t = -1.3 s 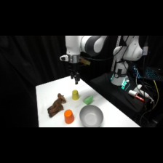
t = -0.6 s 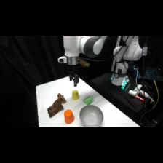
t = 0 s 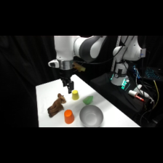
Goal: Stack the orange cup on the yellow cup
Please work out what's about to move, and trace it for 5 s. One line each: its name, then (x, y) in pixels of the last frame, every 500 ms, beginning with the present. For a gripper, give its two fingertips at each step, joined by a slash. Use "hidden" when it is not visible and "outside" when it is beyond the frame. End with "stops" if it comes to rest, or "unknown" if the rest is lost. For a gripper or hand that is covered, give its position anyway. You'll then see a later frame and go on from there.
orange cup: (69, 117) (69, 117) (69, 117) (69, 117) (69, 117) (69, 117) (68, 116) (69, 113) (67, 104) (69, 98) (70, 92)
black robot gripper: (70, 93)/(64, 86) (69, 100)/(64, 93) (68, 107)/(64, 99) (68, 111)/(64, 104) (70, 115)/(65, 107) (72, 118)/(67, 110) (71, 119)/(67, 114) (71, 116)/(68, 111) (70, 106)/(66, 102) (70, 100)/(68, 96) (71, 93)/(69, 90)

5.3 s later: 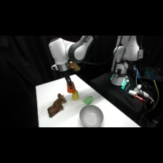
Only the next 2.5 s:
orange cup: (71, 87) (74, 88) (75, 89) (75, 91) (75, 93) (75, 94)
black robot gripper: (71, 89)/(70, 86) (73, 89)/(72, 86) (74, 90)/(73, 87) (74, 87)/(72, 84) (73, 85)/(71, 81) (73, 84)/(71, 79)

